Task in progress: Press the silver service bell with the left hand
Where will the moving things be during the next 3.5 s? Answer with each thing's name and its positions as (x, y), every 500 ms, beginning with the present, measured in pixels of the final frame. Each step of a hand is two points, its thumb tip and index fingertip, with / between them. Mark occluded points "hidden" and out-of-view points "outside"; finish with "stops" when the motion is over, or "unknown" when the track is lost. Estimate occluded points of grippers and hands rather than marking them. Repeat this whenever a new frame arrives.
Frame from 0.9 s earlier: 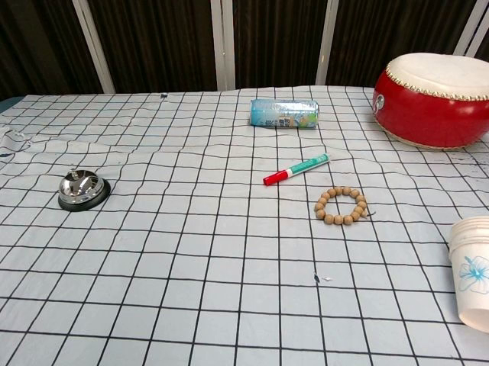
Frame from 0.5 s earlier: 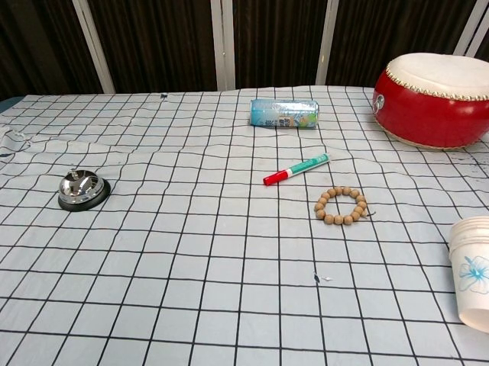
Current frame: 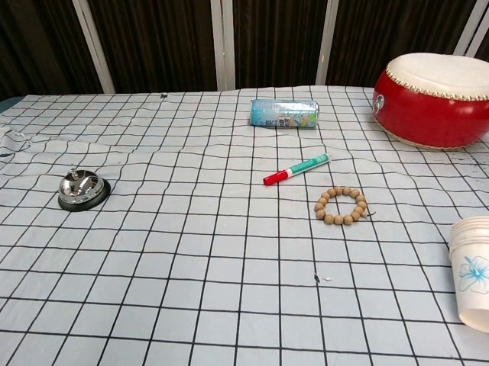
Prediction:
left robot hand: outside (17, 156)/(64, 122) (86, 162)/(122, 137) (98, 180)/(131, 155) (101, 190)/(133, 164) (99, 177)/(132, 150) (83, 127)/(121, 92) outside

